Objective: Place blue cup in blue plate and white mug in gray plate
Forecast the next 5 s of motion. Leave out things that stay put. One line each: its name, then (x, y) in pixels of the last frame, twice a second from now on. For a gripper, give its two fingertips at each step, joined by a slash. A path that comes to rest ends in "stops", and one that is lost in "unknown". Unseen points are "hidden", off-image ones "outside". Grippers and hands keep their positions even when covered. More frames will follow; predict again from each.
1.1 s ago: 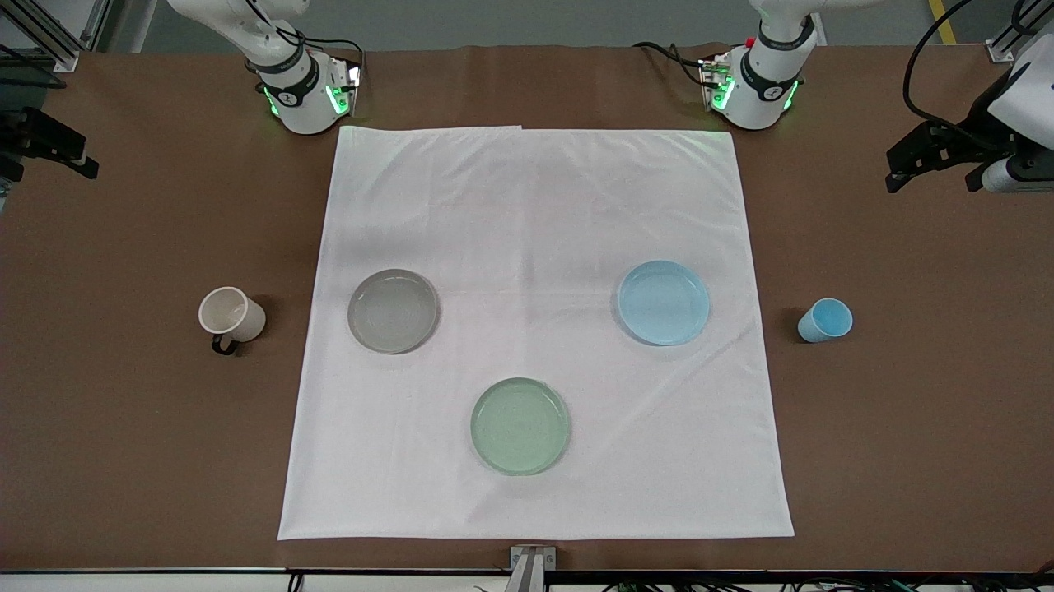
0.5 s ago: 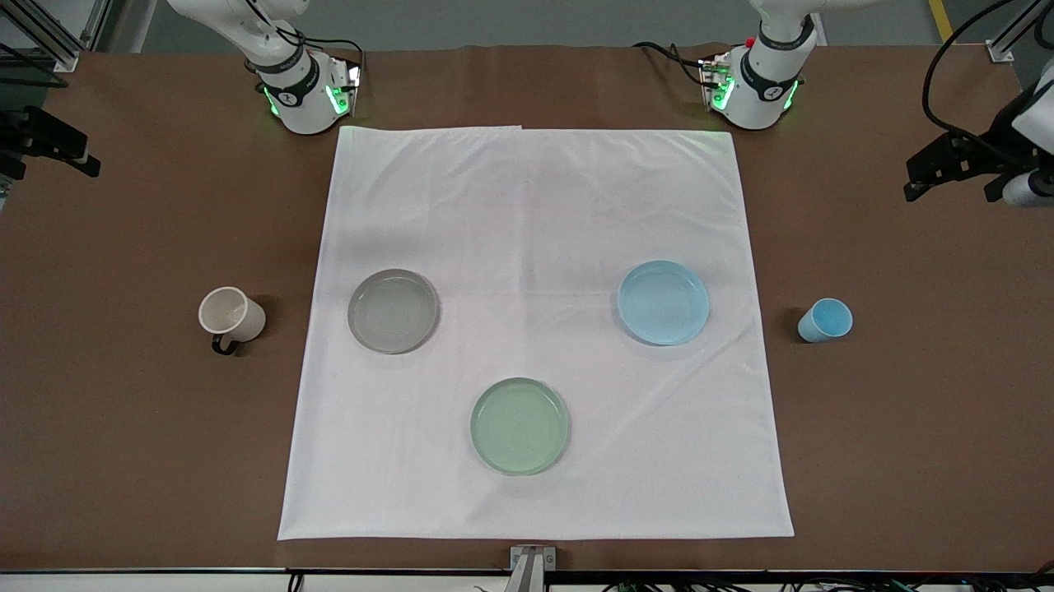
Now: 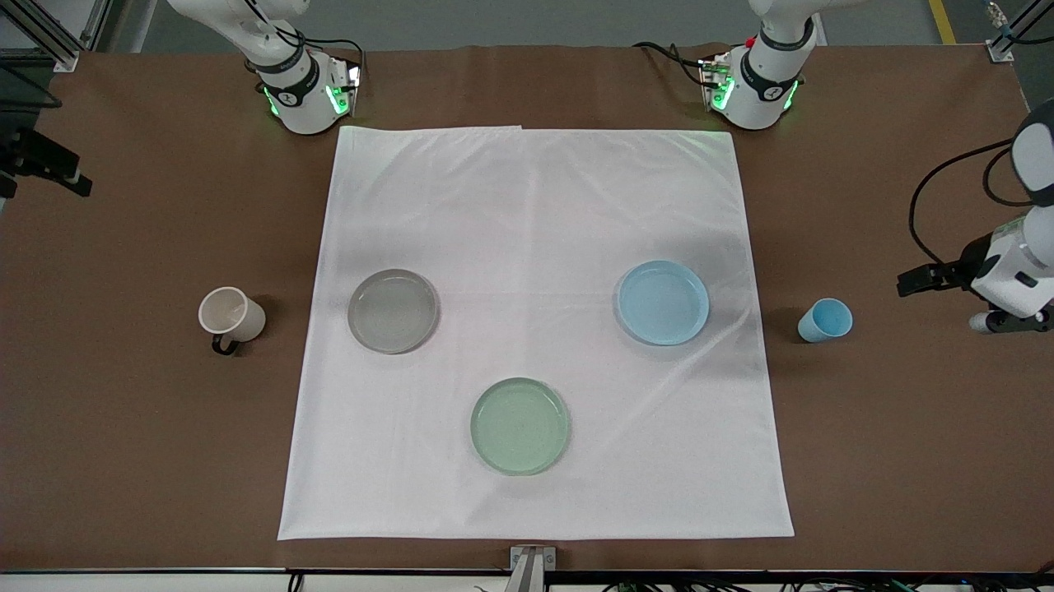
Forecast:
blue cup: (825, 321) (825, 321) (824, 321) (776, 309) (727, 298) (681, 289) (660, 290) stops
white mug with black handle: (232, 316) (232, 316) (232, 316) (232, 316) (232, 316) (232, 317) (257, 320) (316, 314) (368, 305) (386, 299) (389, 298)
robot's left gripper: (902, 292)/(958, 286) (841, 307)/(883, 304) (827, 318)/(856, 315) (833, 323)/(835, 323) (770, 301)/(771, 301) (689, 291)/(690, 291) (670, 303)/(698, 297) (756, 308)/(809, 293) (883, 271)/(948, 261) (915, 196)/(991, 187) (912, 175)/(983, 168)
robot's right gripper: (19, 197)/(88, 195) (94, 330)/(148, 334) (154, 359)/(198, 366) (193, 348)/(226, 353) (205, 342)/(232, 346) (219, 341)/(227, 342) (232, 346)/(240, 347) (315, 336)/(324, 339) (357, 331)/(366, 333) (379, 321)/(387, 323) (349, 330)/(385, 336)

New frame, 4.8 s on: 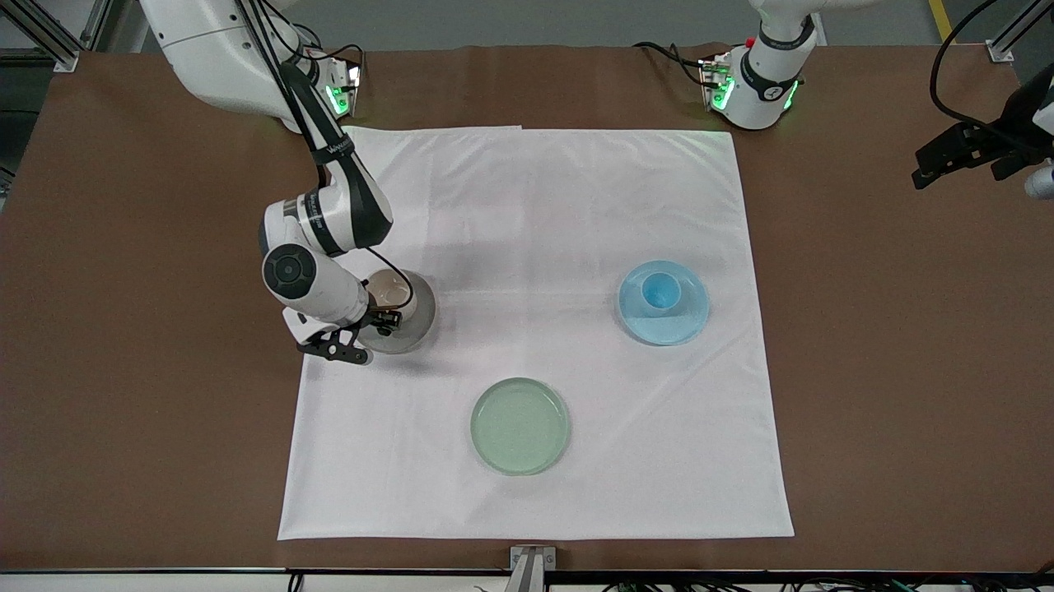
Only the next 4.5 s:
robot's left gripper: (919, 182)/(991, 174) (900, 167)/(972, 161) (885, 163)/(957, 159) (882, 166)/(954, 163) (882, 170)/(954, 167) (880, 172)/(951, 170) (868, 171)/(940, 170) (869, 169)/(941, 168) (880, 169)/(953, 169) (882, 169)/(955, 170)
robot's right gripper: (368, 320)/(392, 325) (268, 343)/(316, 346) (142, 323)/(199, 325) (78, 311)/(138, 314) (69, 295)/(130, 299) (52, 233)/(116, 236) (44, 199)/(112, 199) (23, 176)/(94, 175) stops

